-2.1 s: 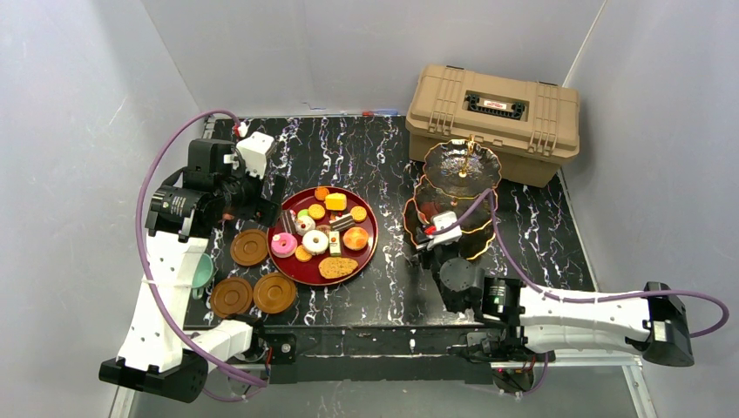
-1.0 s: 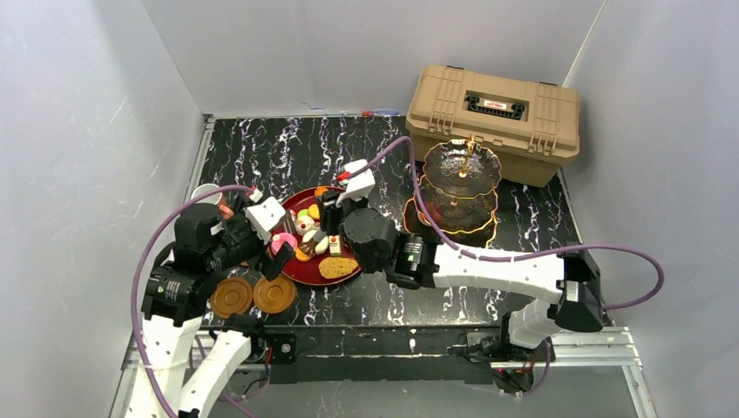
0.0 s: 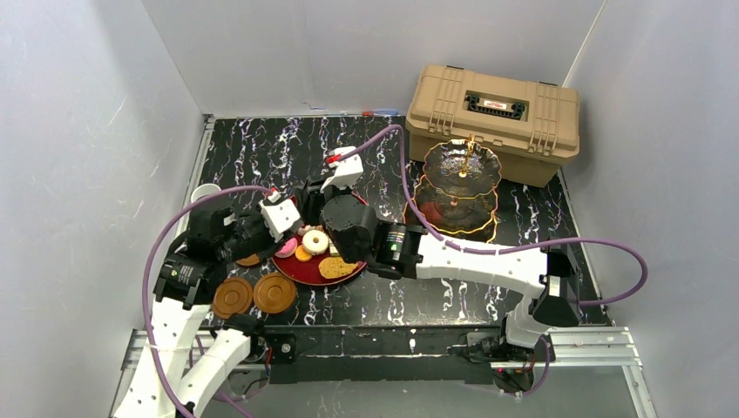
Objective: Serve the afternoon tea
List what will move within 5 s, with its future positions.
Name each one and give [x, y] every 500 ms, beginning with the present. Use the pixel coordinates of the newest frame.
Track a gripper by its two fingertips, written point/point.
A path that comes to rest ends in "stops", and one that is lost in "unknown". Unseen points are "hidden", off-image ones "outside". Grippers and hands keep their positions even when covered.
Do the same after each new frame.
metal serving tongs: [300, 227] [303, 230] [301, 231] [305, 236] [310, 242] [313, 240] [316, 222] [302, 217] [296, 218] [288, 210] [294, 214]
robot's left gripper: [290, 225]/[294, 231] [302, 229]/[306, 234] [307, 236]/[308, 237] [312, 238]/[312, 239] [318, 248]/[318, 249] [320, 246]/[320, 247] [297, 208]/[313, 232] [288, 217]/[304, 242] [292, 230]/[296, 237] [286, 222]/[291, 228] [290, 229]/[294, 235]
robot's right gripper: [294, 188]/[306, 186] [309, 197]/[337, 187] [291, 220]/[312, 204] [324, 219]/[340, 198] [325, 223]/[330, 197] [303, 227]/[303, 222] [325, 201]/[325, 201] [309, 207]/[309, 207] [303, 210]/[304, 209] [290, 224]/[323, 200] [277, 210]/[304, 188]

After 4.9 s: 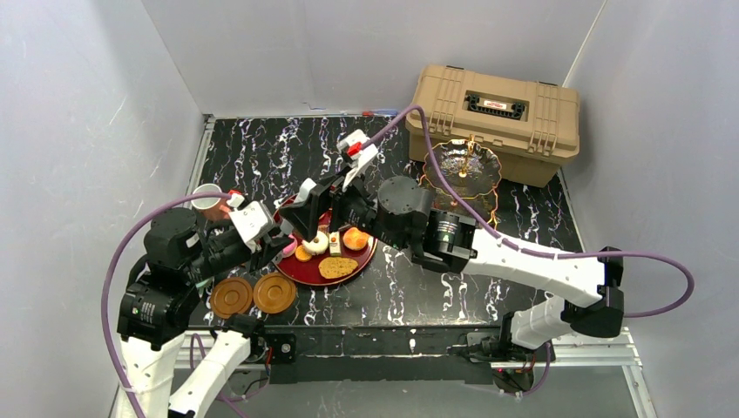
metal serving tongs: [293, 214] [295, 217] [297, 220] [326, 235] [342, 240] [345, 245] [342, 246] [342, 246] [344, 247] stops
robot's left gripper: [290, 228]/[294, 235] [287, 227]/[291, 233] [286, 226]/[290, 232] [281, 214]/[301, 246] stops
robot's right gripper: [279, 209]/[308, 186] [273, 219]/[295, 201] [279, 215]/[288, 207] [310, 223]/[320, 216] [338, 236]/[348, 229] [332, 230]/[347, 222] [327, 228]/[341, 221] [328, 227]/[342, 220] [326, 229]/[345, 221] [330, 230]/[344, 224] [336, 222]/[349, 217]

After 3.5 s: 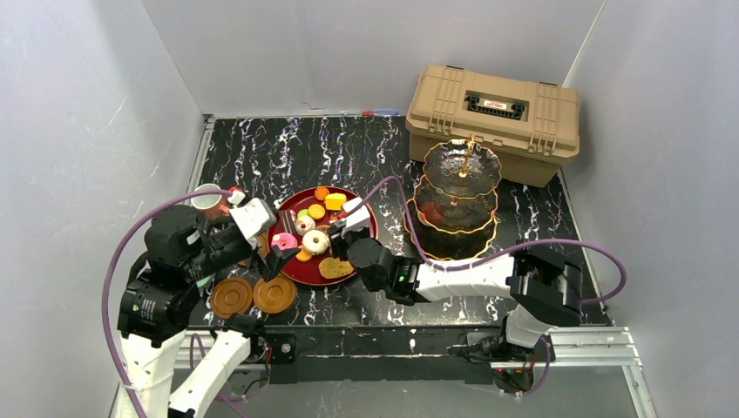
metal serving tongs: [342, 246] [344, 247] [347, 248] [349, 249] [351, 250] [354, 251] [356, 252] [358, 252] [357, 250] stops
robot's right gripper: [328, 227]/[343, 221] [326, 229]/[345, 221] [330, 230]/[344, 224] [337, 221]/[350, 215] [368, 218]/[381, 214] [358, 233]/[375, 226] [348, 240]/[370, 230] [353, 237]/[362, 233] [351, 231]/[361, 226] [349, 221]/[358, 216] [348, 216]/[358, 211]

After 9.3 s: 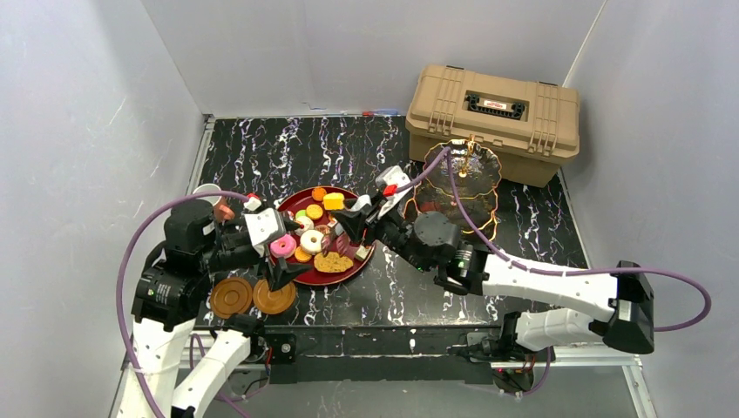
metal serving tongs: [351, 226] [338, 228] [329, 236] [333, 275] [351, 300] [374, 320] [382, 329] [381, 333] [380, 338] [375, 328] [343, 223]
robot's left gripper: [301, 226]/[314, 263] [308, 248]/[314, 275] [311, 270]/[313, 280] [311, 278]/[311, 279] [312, 271]/[312, 272] [308, 257]/[312, 276] [307, 253]/[311, 274] [305, 253]/[310, 275] [302, 250]/[309, 280] [299, 245]/[308, 277] [305, 235]/[315, 269]
robot's right gripper: [332, 210]/[342, 201] [303, 228]/[309, 215] [293, 238]/[295, 224] [290, 246]/[299, 208] [309, 237]/[327, 207] [361, 259]/[388, 244] [388, 299]/[410, 283] [377, 326]/[390, 300] [373, 327]/[377, 316] [377, 321]/[377, 321] [357, 209]/[357, 209]

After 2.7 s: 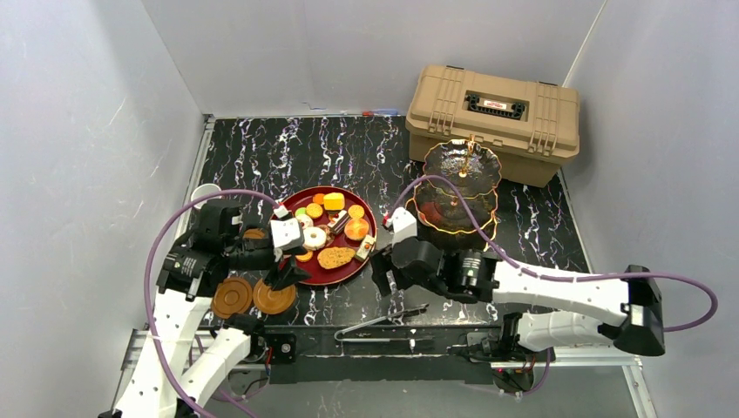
metal serving tongs: [382, 328] [382, 330] [380, 335] [379, 340] [363, 289] [326, 213] [310, 217] [302, 222] [296, 226] stops
robot's left gripper: [308, 253]/[312, 274] [306, 252]/[311, 273] [304, 253]/[309, 276] [301, 247]/[308, 278] [299, 241]/[309, 275] [308, 233]/[319, 265] [303, 229]/[317, 252] [309, 234]/[312, 240] [299, 230]/[303, 238] stops
robot's right gripper: [373, 276]/[399, 261] [386, 314]/[406, 294] [375, 329]/[383, 306] [375, 326]/[377, 320] [367, 284]/[367, 284] [336, 202]/[336, 202] [321, 206]/[321, 206] [312, 215]/[314, 214] [295, 227]/[330, 205] [284, 234]/[315, 209] [285, 256]/[312, 227]

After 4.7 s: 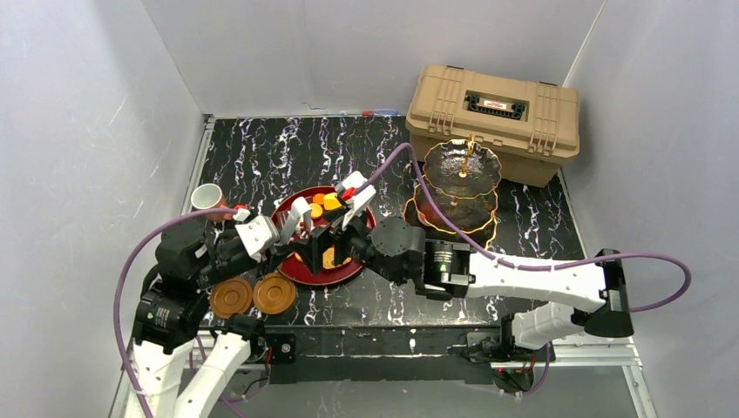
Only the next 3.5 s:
robot's left gripper: [296, 232]/[300, 240] [297, 230]/[301, 237] [293, 226]/[298, 233] [295, 231]/[299, 238] [292, 229]/[297, 236] [287, 227]/[292, 234] [286, 227]/[290, 234] [285, 219]/[307, 257]
robot's right gripper: [289, 242]/[319, 217] [281, 249]/[310, 223] [281, 243]/[309, 218] [282, 224]/[311, 202] [275, 228]/[298, 213] [270, 224]/[288, 213] [270, 223]/[286, 213] [283, 223]/[298, 214]

